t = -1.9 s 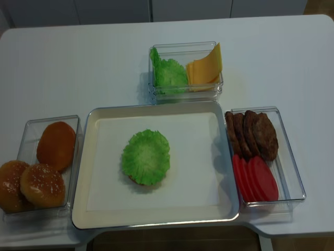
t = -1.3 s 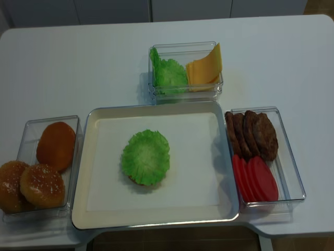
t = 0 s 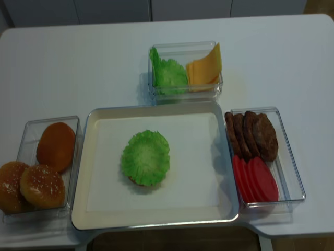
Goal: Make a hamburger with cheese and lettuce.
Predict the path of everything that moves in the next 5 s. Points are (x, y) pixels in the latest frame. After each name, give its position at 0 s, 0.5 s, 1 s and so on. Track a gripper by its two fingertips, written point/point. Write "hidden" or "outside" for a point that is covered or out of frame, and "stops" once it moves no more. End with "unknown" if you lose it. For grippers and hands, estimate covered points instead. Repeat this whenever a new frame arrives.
red tomato slice: (241, 178) (241, 178) (241, 178) (241, 178) (241, 178) (241, 178) (241, 178) (241, 178) (243, 179) (245, 179) (243, 165)
black robot gripper: outside outside (316, 143)/(333, 141) (261, 147)/(278, 145) (238, 161)/(255, 156) (232, 170)/(248, 163) (230, 173)/(247, 167) (232, 173)/(246, 168) (237, 173)/(244, 170) (239, 171)/(244, 169) (238, 153)/(243, 151)

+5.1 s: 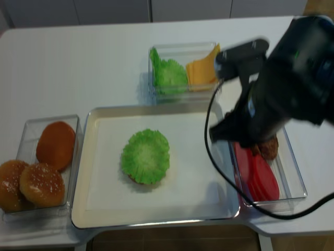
red tomato slice: (242, 160) (210, 143) (180, 131) (162, 138) (157, 141) (156, 140) (155, 141) (154, 143) (153, 144) (149, 153) (146, 159)
black robot gripper: (238, 147)/(243, 145) (205, 134)/(210, 131) (174, 124)/(179, 122) (155, 134)/(160, 131) (150, 136)/(155, 133) (149, 136)/(154, 133) (148, 137)/(154, 133) (146, 140)/(153, 134) (144, 142)/(152, 135) (138, 152)/(156, 137) (141, 152)/(165, 132)

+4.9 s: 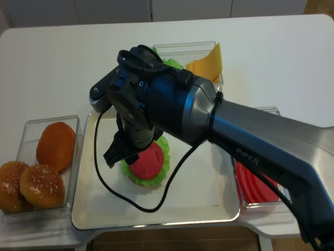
black robot gripper: (133, 160)/(158, 138) (165, 125)/(186, 113) outside outside outside outside outside outside outside outside outside

